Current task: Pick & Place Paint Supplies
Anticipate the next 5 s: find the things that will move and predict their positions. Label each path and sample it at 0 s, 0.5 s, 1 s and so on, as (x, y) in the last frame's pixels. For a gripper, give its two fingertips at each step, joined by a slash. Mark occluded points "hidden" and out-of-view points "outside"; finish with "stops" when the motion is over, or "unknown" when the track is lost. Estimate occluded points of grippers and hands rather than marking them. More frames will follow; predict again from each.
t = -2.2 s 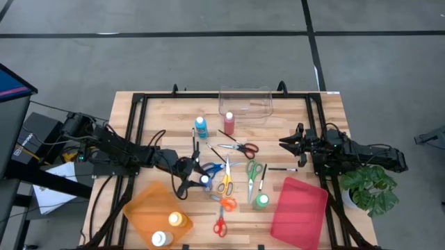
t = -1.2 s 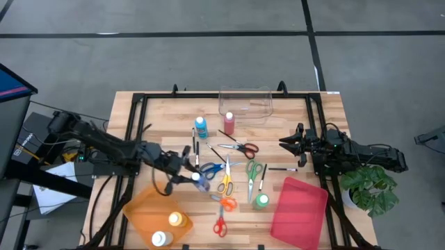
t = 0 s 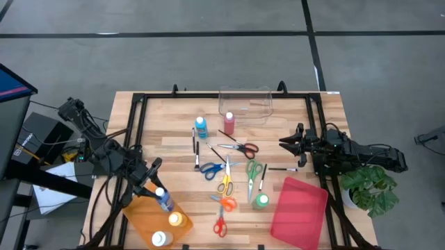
dark blue paint bottle: (164, 199) (156, 210) (154, 217) (152, 223) (152, 225) (152, 225) stops
robot's left gripper: (167, 192)/(162, 198) (160, 205)/(156, 211) (157, 216)/(152, 223) (155, 220)/(151, 227) (156, 220)/(152, 227) (156, 221)/(152, 228) (155, 223)/(150, 231) (155, 224)/(148, 234) (157, 197)/(153, 209) (177, 145)/(180, 162) (187, 107)/(195, 122)

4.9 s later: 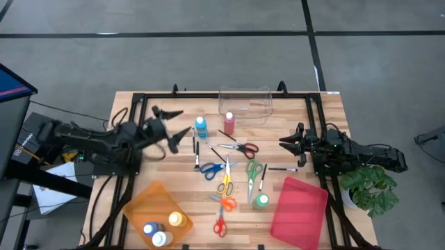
light blue paint bottle: (202, 128) (202, 128) (202, 128) (202, 128) (202, 128) (202, 128) (202, 128) (204, 131) (191, 155) (174, 181) (164, 195)
robot's left gripper: (184, 111)/(192, 126) (204, 111)/(209, 125) (201, 108)/(208, 120) (198, 112)/(205, 124) (198, 113)/(204, 123) (201, 116)/(205, 124) (202, 118)/(204, 122) (203, 120)/(205, 125) (190, 143)/(190, 149) (173, 174)/(170, 180) (163, 189)/(159, 194)

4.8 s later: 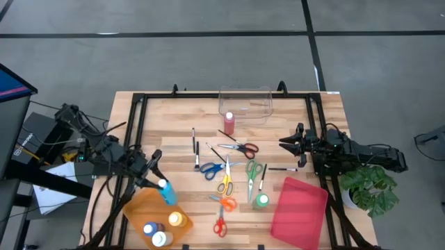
light blue paint bottle: (167, 192) (161, 201) (163, 205) (165, 209) stops
robot's left gripper: (168, 182)/(164, 188) (163, 193)/(158, 199) (164, 203)/(160, 209) (168, 206)/(164, 212) (168, 206)/(164, 213) (169, 206)/(164, 214) (175, 185)/(169, 201) (178, 164)/(176, 183) stops
robot's right gripper: (279, 144)/(279, 140) (279, 144)/(279, 140) (279, 144)/(279, 140) (279, 144)/(279, 140) (279, 144)/(279, 140) (279, 144)/(279, 140) (279, 144)/(279, 140) (279, 138)/(281, 129) (269, 137)/(269, 126) (261, 178)/(257, 167) (265, 196)/(260, 185)

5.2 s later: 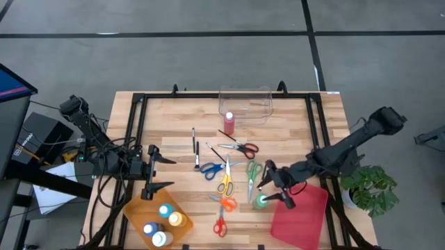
green paint bottle: (261, 201) (262, 204) (261, 201) (261, 201) (261, 201) (258, 201) (258, 201) (241, 181) (212, 186) (199, 189) (195, 190)
robot's right gripper: (263, 201)/(257, 189) (266, 208)/(259, 196) (263, 205)/(257, 193) (264, 206)/(258, 193) (264, 205)/(259, 193) (257, 207)/(253, 196) (256, 203)/(254, 198) (237, 181)/(236, 175) (204, 186)/(202, 181) (190, 193)/(187, 187) (192, 196)/(187, 186)

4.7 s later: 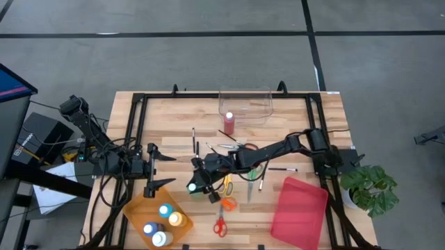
green paint bottle: (195, 190) (196, 189) (197, 189) (197, 189) (197, 189) (197, 189) (197, 188) (196, 185) (187, 174) (168, 174) (155, 186)
robot's left gripper: (176, 160)/(176, 178) (176, 160)/(176, 178) (180, 159)/(180, 177) (192, 170)/(189, 188) (200, 175)/(198, 192) (200, 174)/(199, 190) (201, 178)/(199, 188) (200, 179)/(199, 185) (187, 163)/(186, 169) (171, 161)/(170, 167) (160, 174)/(158, 180)
robot's right gripper: (190, 194)/(187, 188) (194, 198)/(188, 186) (221, 174)/(216, 160) (262, 164)/(260, 151) (272, 158)/(271, 146) stops

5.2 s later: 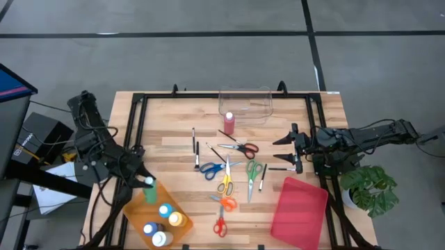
green paint bottle: (150, 190) (143, 201) (147, 197) (150, 195) (152, 201) stops
robot's left gripper: (156, 179)/(154, 185) (146, 194)/(143, 201) (147, 191)/(145, 198) (151, 187)/(150, 194) (153, 186)/(152, 194) (155, 182)/(155, 189) (168, 164)/(170, 177) (193, 149)/(193, 162) (205, 128)/(205, 140) (221, 113)/(222, 124) (230, 108)/(232, 118)
robot's right gripper: (274, 155)/(273, 144) (274, 155)/(273, 144) (274, 155)/(273, 144) (274, 155)/(273, 144) (274, 155)/(273, 144) (274, 155)/(273, 144) (274, 154)/(273, 143) (289, 139)/(289, 133) (279, 143)/(279, 142) stops

